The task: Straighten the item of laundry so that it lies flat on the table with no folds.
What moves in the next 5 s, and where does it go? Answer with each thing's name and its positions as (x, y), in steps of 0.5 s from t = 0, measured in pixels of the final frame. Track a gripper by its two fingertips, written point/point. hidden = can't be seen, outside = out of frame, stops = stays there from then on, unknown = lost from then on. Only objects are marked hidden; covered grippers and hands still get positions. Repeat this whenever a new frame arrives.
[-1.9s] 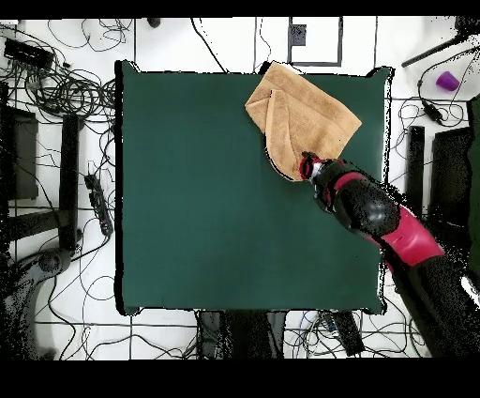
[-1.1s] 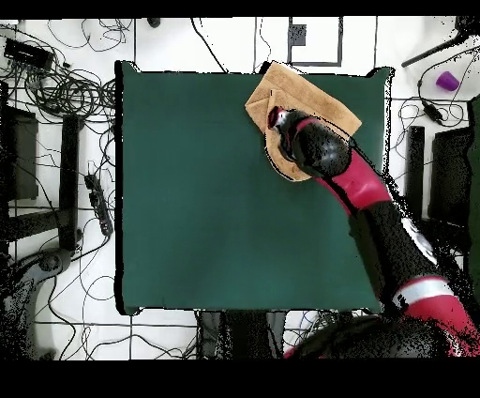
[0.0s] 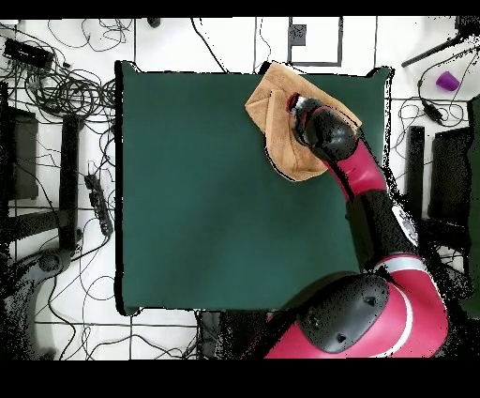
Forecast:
gripper: (304, 95)/(304, 95) (301, 92)/(311, 98) (303, 92)/(314, 99) (304, 92)/(315, 99) (300, 92)/(312, 98) (274, 90)/(286, 94) (270, 91)/(283, 96) (282, 104)/(295, 109) (285, 107)/(298, 113) (265, 100)/(278, 105) (258, 89)/(271, 94)

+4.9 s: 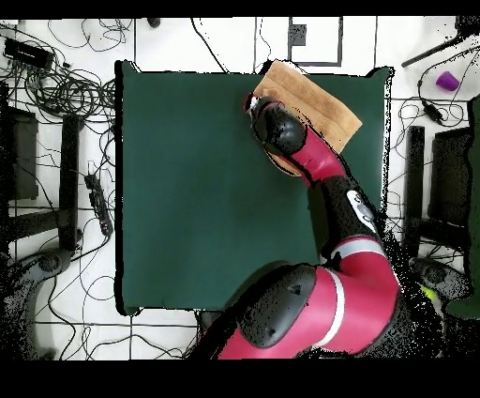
gripper: (256, 92)/(269, 96) (269, 95)/(281, 100) (289, 94)/(300, 100) (289, 82)/(300, 88) (285, 75)/(296, 80) (278, 74)/(290, 79) (294, 92)/(307, 97) (318, 115)/(330, 120) (316, 104)/(329, 110) (302, 92)/(314, 98) (281, 83)/(293, 89)

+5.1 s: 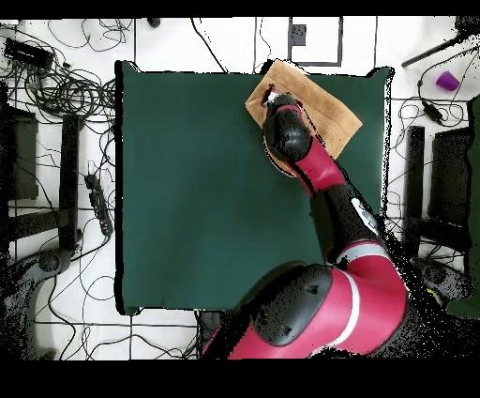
gripper: (278, 83)/(290, 90) (276, 85)/(288, 92) (278, 84)/(289, 91) (279, 81)/(290, 88) (282, 77)/(294, 84) (285, 74)/(296, 81) (286, 73)/(297, 81) (287, 73)/(298, 80) (290, 72)/(301, 80) (297, 78)/(297, 78) (298, 77)/(298, 77)

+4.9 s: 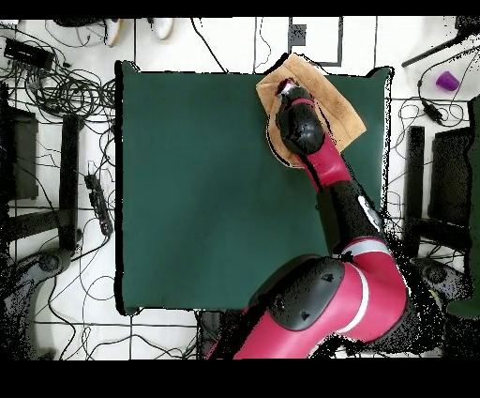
tan towel: (307, 111) (307, 111) (305, 113) (302, 116) (296, 127) (291, 136) (289, 137) (289, 137) (289, 137) (272, 145) (249, 158)
gripper: (297, 77)/(297, 77) (298, 77)/(298, 77) (300, 91)/(300, 91) (283, 117)/(283, 117) (278, 136)/(278, 136) (268, 145)/(268, 145) (253, 146)/(253, 146) (251, 139)/(251, 139) (248, 134)/(248, 134) (219, 146)/(219, 146) (196, 167)/(196, 167)

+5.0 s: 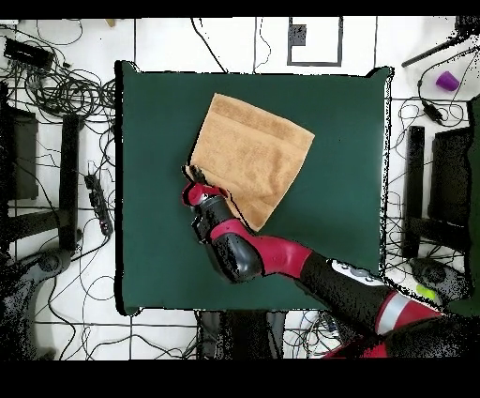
tan towel: (249, 158) (239, 165) (236, 169) (237, 171) stops
gripper: (200, 163)/(200, 163) (185, 180)/(185, 180) (181, 195)/(181, 195) (189, 200)/(189, 200) (201, 200)/(210, 203) (204, 200)/(213, 203) (200, 205)/(209, 207) (217, 206)/(224, 211) (266, 204)/(272, 211) (264, 183)/(274, 191) (260, 176)/(271, 183)

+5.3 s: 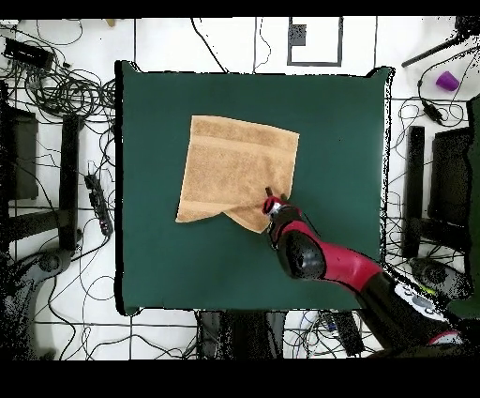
tan towel: (239, 173) (243, 178) (243, 180) (243, 179) (244, 173) (246, 167) stops
gripper: (273, 188)/(283, 194) (275, 200)/(286, 204) (271, 213)/(283, 214) (272, 208)/(283, 209) (273, 184)/(284, 187) (281, 160)/(291, 167) (289, 156)/(298, 165) (309, 144)/(318, 154) (328, 134)/(339, 144) (327, 154)/(339, 162) (288, 155)/(301, 162)

